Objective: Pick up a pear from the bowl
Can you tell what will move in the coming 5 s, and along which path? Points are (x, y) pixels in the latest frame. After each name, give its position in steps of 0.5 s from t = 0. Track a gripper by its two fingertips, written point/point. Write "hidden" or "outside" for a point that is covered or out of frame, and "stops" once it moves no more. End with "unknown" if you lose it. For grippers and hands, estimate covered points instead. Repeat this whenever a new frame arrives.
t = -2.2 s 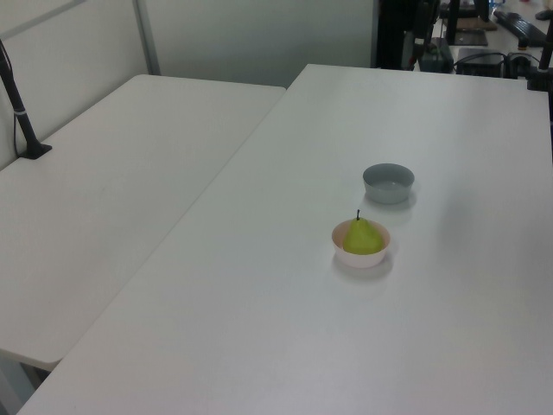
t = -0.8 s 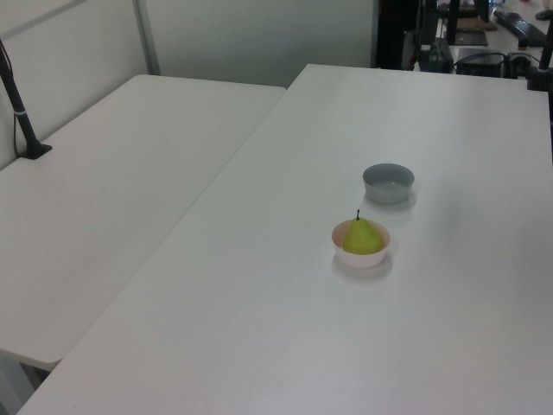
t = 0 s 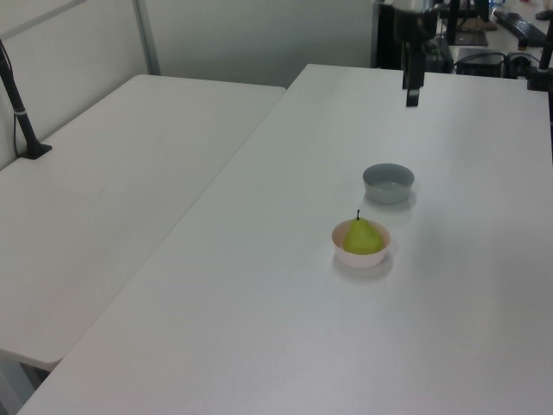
green pear: (363, 238) (363, 238) (363, 238) (363, 238) (363, 237) (361, 230) (362, 196) (382, 135) (398, 97) (411, 68) (408, 58)
gripper: (408, 89)/(412, 105) (383, 153)/(379, 173) (372, 190)/(368, 213) (367, 216)/(363, 239) (365, 227)/(363, 242) (363, 223)/(360, 237) (365, 186)/(362, 199) (383, 129)/(380, 140) (405, 79)/(404, 88) (413, 59)/(414, 68) (412, 45)/(414, 53)

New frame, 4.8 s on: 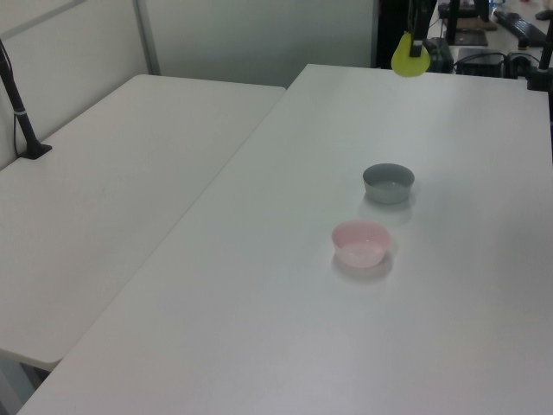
green pear: (410, 56) (405, 60) (402, 85) (399, 110) (395, 128) (394, 138) stops
gripper: (412, 48)/(414, 56) (410, 50)/(411, 58) (404, 78)/(404, 86) (402, 105)/(401, 113) (397, 122)/(396, 130) (397, 133)/(395, 142) (397, 128)/(395, 140) (403, 101)/(401, 116) (417, 64)/(410, 76) (427, 47)/(416, 57) (418, 52)/(408, 65)

